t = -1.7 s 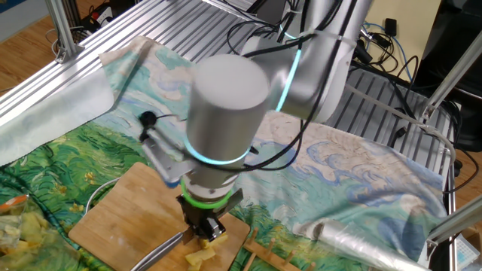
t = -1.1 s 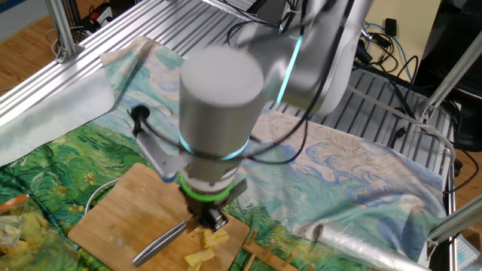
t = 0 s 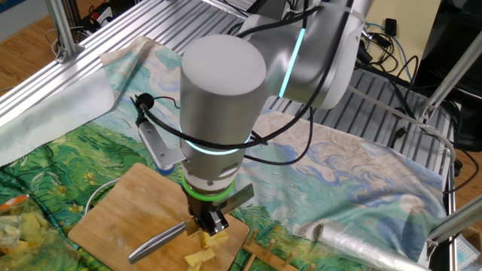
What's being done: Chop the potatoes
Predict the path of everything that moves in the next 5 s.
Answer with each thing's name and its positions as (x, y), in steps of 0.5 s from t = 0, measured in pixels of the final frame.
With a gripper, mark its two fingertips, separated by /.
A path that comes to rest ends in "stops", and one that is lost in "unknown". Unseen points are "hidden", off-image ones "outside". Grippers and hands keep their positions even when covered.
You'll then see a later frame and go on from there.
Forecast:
steel kitchen knife: (194, 223) (195, 226) (196, 228) (198, 234) (198, 236) (196, 231) (197, 232) (197, 231) (195, 232) (192, 225) (182, 224)
gripper: (202, 226)/(202, 225) (203, 228)/(203, 228) (204, 230)/(203, 230) (205, 238)/(205, 238) (204, 237)/(204, 237) (203, 231)/(202, 231) (204, 231)/(204, 231) (204, 235)/(204, 235) (202, 234)/(202, 234) (200, 226)/(200, 225) (191, 224)/(191, 224)

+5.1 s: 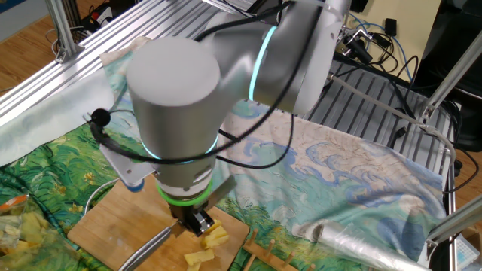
steel kitchen knife: (179, 224) (163, 222) (153, 222) (167, 223) (180, 223) (185, 220) (190, 217) (194, 219) stops
gripper: (188, 224)/(187, 224) (169, 223)/(168, 223) (160, 225)/(160, 225) (177, 220)/(177, 220) (195, 224)/(194, 223) (200, 219)/(200, 218) (203, 216)/(203, 216) stops

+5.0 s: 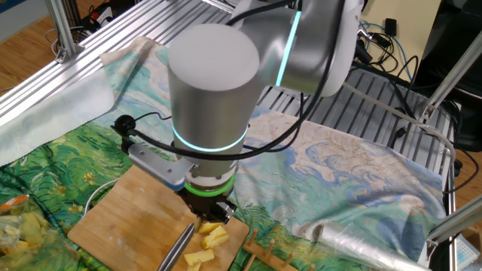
steel kitchen knife: (198, 220) (211, 222) (229, 227) (251, 238) (257, 250) (254, 259) (250, 264) (249, 267) hidden hidden hidden
gripper: (206, 217)/(205, 217) (209, 218)/(209, 218) (232, 220)/(232, 219) (256, 232)/(255, 232) (260, 250)/(260, 250) (258, 261)/(258, 260) (250, 269)/(249, 269) outside outside stops

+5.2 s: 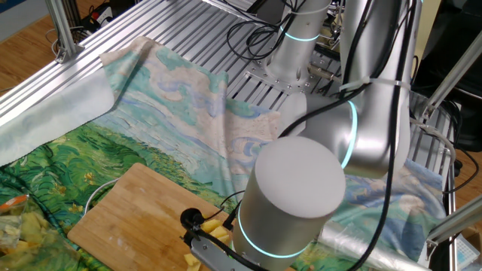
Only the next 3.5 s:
gripper: outside outside (258, 263)/(243, 250) (245, 239)/(230, 226) (215, 231)/(207, 225) (196, 224)/(188, 219) (189, 221)/(186, 219) (187, 221)/(187, 221)

